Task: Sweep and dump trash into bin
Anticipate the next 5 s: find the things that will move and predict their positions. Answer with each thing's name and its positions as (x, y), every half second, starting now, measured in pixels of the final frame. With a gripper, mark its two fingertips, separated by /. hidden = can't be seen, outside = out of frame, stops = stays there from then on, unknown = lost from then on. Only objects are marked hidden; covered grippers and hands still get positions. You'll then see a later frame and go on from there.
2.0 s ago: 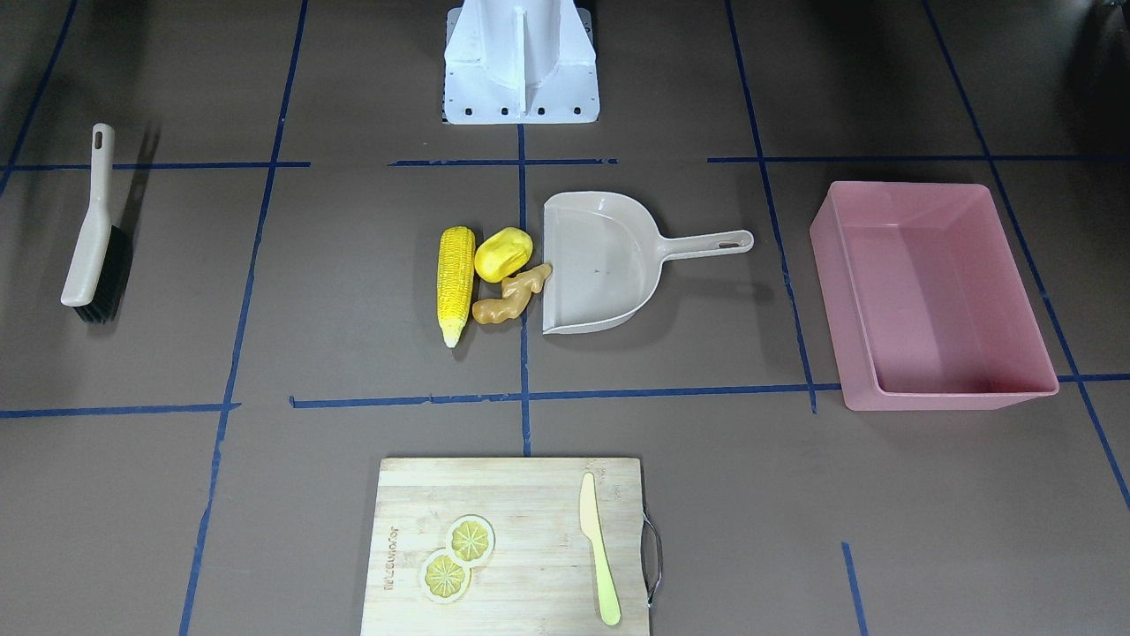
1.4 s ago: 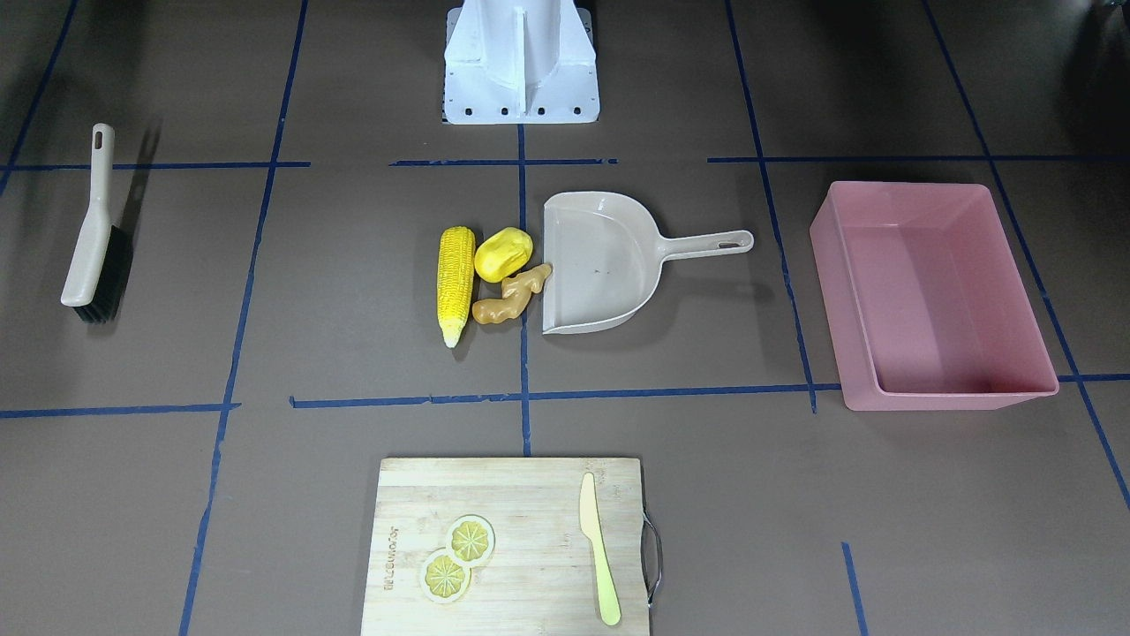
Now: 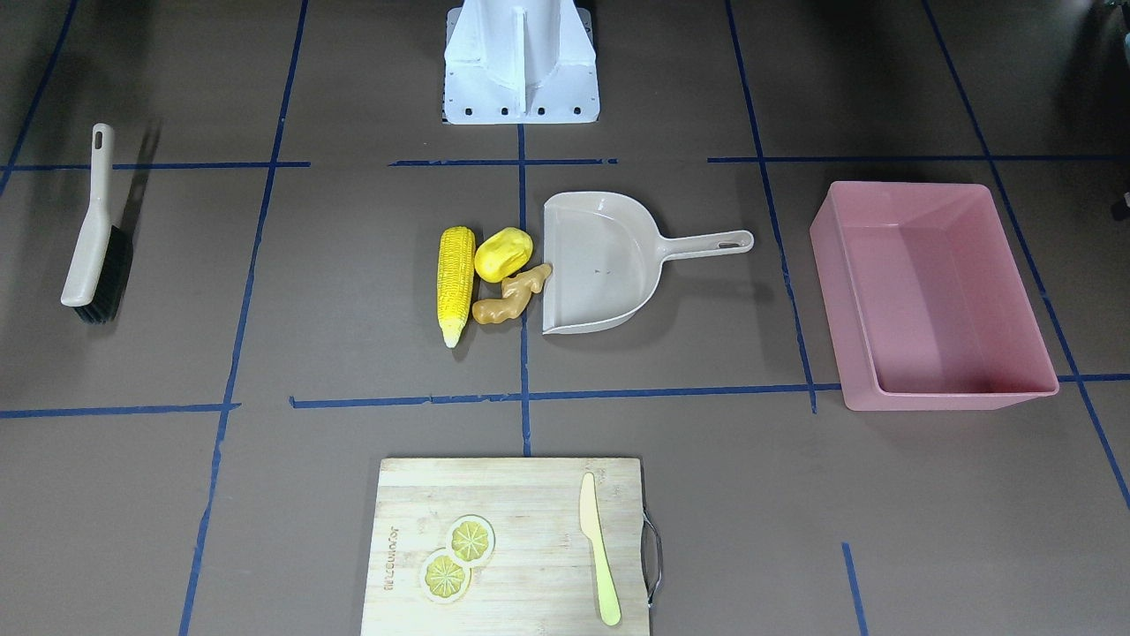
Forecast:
white brush with black bristles: (95, 240) (95, 240) (95, 240) (95, 240) (98, 240) (102, 240) (114, 241) (179, 243) (240, 245) (279, 244) (318, 243)
robot's left gripper: outside/(1118, 215) (1086, 265)/(1024, 233) (907, 304)/(856, 258) (833, 315)/(785, 268) (808, 311)/(762, 265) (805, 310)/(758, 263) (798, 311)/(752, 264) (769, 308)/(725, 260) (726, 287)/(699, 232) (709, 289)/(693, 236) (701, 285)/(687, 235)
robot's right gripper: outside outside (70, 195)/(8, 204) (100, 186)/(41, 191) (131, 190)/(72, 192) (143, 194)/(93, 195) (137, 197)/(120, 198) (187, 194)/(171, 198) (261, 203)/(245, 208) (317, 197)/(300, 202) (341, 195)/(324, 199)

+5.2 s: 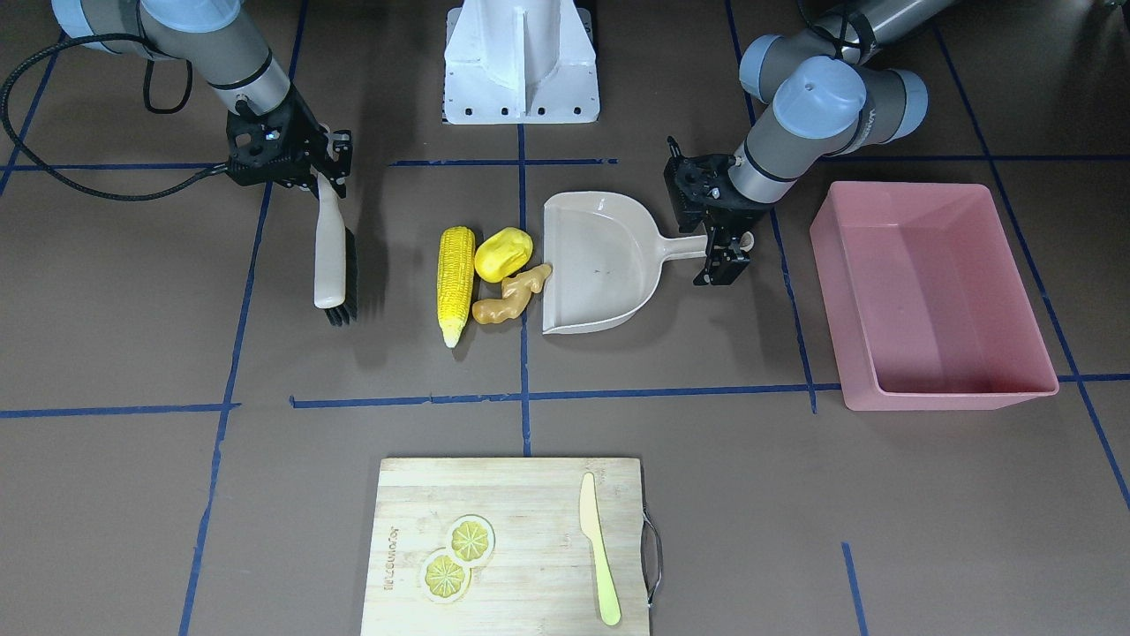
white brush with black bristles: (332, 242) (349, 240) (366, 238) (383, 236) (399, 235) (402, 237) (409, 240) (420, 245) (432, 249) (452, 251) (479, 253)
white dustpan: (614, 260) (614, 265) (614, 270) (614, 273) (613, 268) (610, 262) (607, 258) (601, 259) (595, 259) (587, 259) (576, 258)
yellow corn cob: (456, 283) (456, 283) (456, 283) (456, 283) (455, 283) (454, 283) (456, 283) (463, 285) (469, 287) (486, 280) (509, 266)
yellow lemon-like piece: (503, 254) (503, 254) (503, 254) (503, 254) (503, 254) (502, 253) (503, 252) (506, 250) (509, 248) (523, 240) (543, 229)
ginger root: (512, 297) (512, 297) (512, 297) (512, 296) (510, 295) (509, 294) (508, 294) (508, 297) (507, 299) (523, 295) (551, 287)
robot's left gripper: (700, 284)/(686, 235) (699, 280)/(687, 238) (694, 271)/(690, 253) (697, 274)/(692, 256) (696, 271)/(692, 253) (690, 257)/(686, 238) (696, 263)/(692, 245) (693, 264)/(690, 246) (680, 260)/(677, 242) (670, 261)/(667, 244) (659, 260)/(657, 242)
robot's right gripper: (347, 195)/(330, 198) (356, 192)/(340, 196) (369, 189)/(353, 192) (395, 191)/(378, 195) (407, 191)/(390, 194) (412, 192)/(396, 195) (413, 193)/(397, 196) (415, 196)/(399, 199) (440, 207)/(424, 210) (467, 218)/(451, 220) (490, 218)/(475, 221)

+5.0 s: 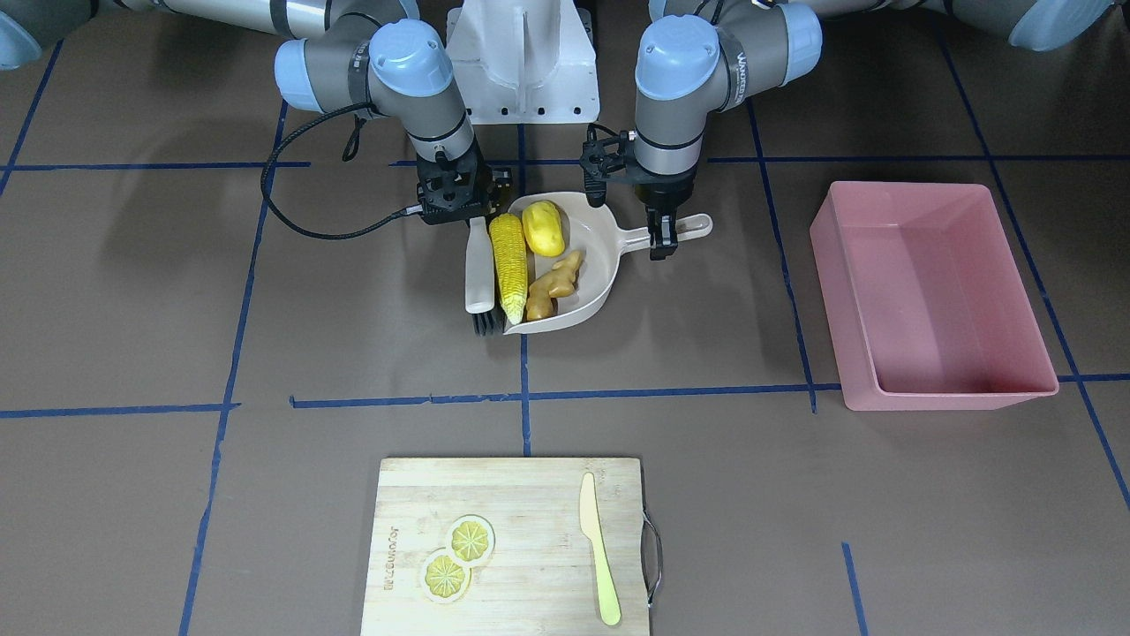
white brush with black bristles: (480, 253) (476, 246) (471, 240) (466, 234) (444, 231) (374, 237) (272, 250) (228, 255) (185, 260) (164, 261) (160, 261)
white dustpan: (576, 258) (570, 259) (565, 260) (560, 261) (546, 263) (541, 267) (566, 272) (729, 274) (892, 275) (1015, 286) (1077, 296)
yellow corn cob: (510, 265) (512, 266) (514, 267) (515, 268) (507, 269) (506, 272) (533, 277) (696, 275) (858, 273) (986, 284) (1005, 300)
yellow lemon-like piece: (544, 228) (548, 231) (553, 234) (558, 237) (543, 237) (537, 239) (560, 242) (715, 238) (870, 235) (993, 245) (1041, 256)
ginger root: (553, 286) (558, 286) (563, 286) (568, 286) (558, 287) (558, 291) (589, 295) (759, 296) (930, 297) (1058, 297) (1089, 298)
robot's left gripper: (658, 259)/(656, 242) (653, 259)/(651, 241) (648, 260)/(646, 243) (644, 262)/(640, 245) (632, 263)/(627, 246) (620, 259)/(614, 241) (648, 263)/(639, 245) (779, 257)/(765, 238) (960, 242)/(940, 223) (1117, 239)/(1092, 222) outside
robot's right gripper: (491, 218)/(476, 221) (510, 212)/(495, 215) (512, 209)/(496, 212) (485, 197)/(469, 200) (468, 190)/(452, 193) (404, 192)/(387, 195) (305, 201)/(287, 203) (223, 207)/(205, 209) (209, 211)/(190, 214) stops

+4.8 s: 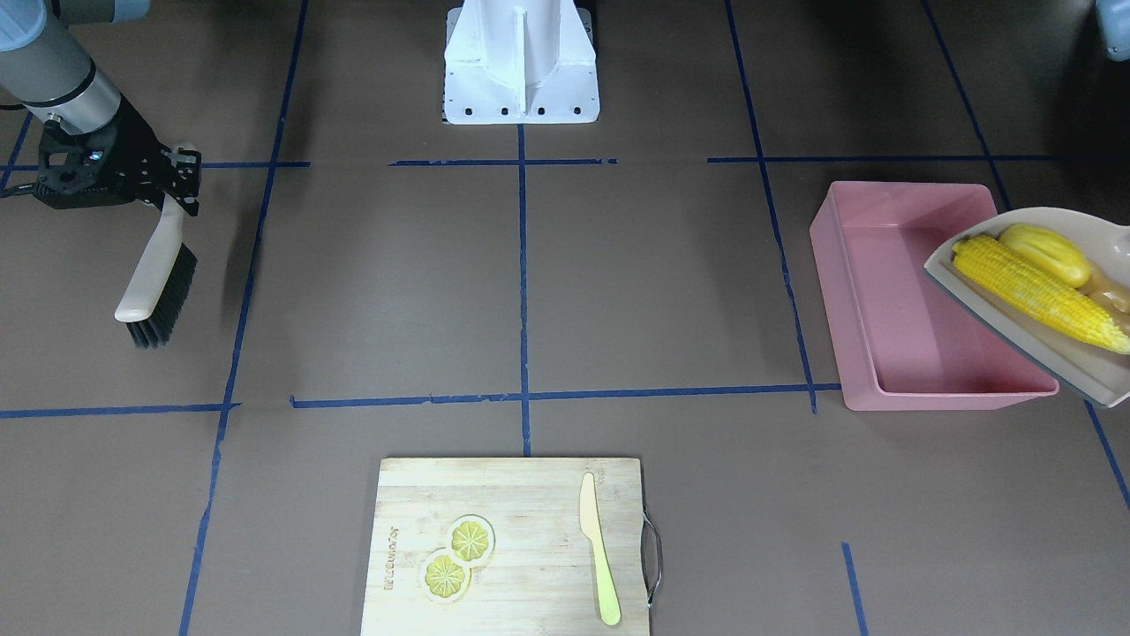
white dustpan: (1065, 295) (1089, 296) (1075, 296) (983, 292) (891, 289) (798, 282) (706, 267) (614, 253) (615, 263) (616, 272) (615, 278)
yellow corn cob: (1040, 293) (969, 307) (922, 316) hidden hidden hidden hidden (862, 281) stops
yellow lemon-like piece: (1045, 254) (1036, 259) (1015, 263) (972, 266) (928, 269) (895, 272) stops
ginger root: (1109, 297) (1069, 299) (1031, 305) (998, 319) (964, 334) (939, 345) stops
robot's left gripper: outside outside outside outside outside/(1117, 264) (860, 289)/(850, 267) (725, 264)/(720, 245) (699, 250)/(695, 231) (691, 265)/(688, 247) (694, 276)/(691, 258) (708, 290)/(699, 246)

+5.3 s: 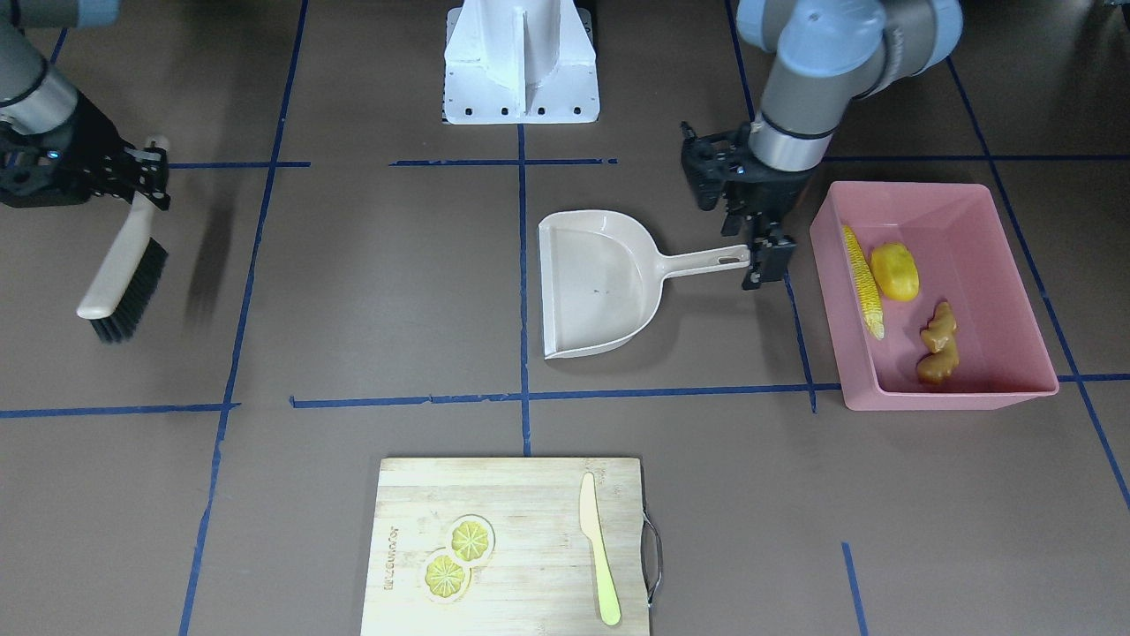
white brush with black bristles: (129, 256) (75, 243) (62, 256) (52, 268) (56, 274) (60, 281) stops
robot's left gripper: (750, 289)/(731, 240) (877, 297)/(831, 251) (922, 298)/(870, 255) (922, 297)/(868, 252) (923, 298)/(868, 252) (939, 300)/(881, 255) (1090, 316)/(1014, 278) outside outside stops
robot's right gripper: (172, 208)/(154, 209) (95, 183)/(77, 184) (79, 199)/(61, 201) (88, 222)/(71, 224) (94, 235)/(72, 237) (77, 219)/(19, 224) outside outside outside stops

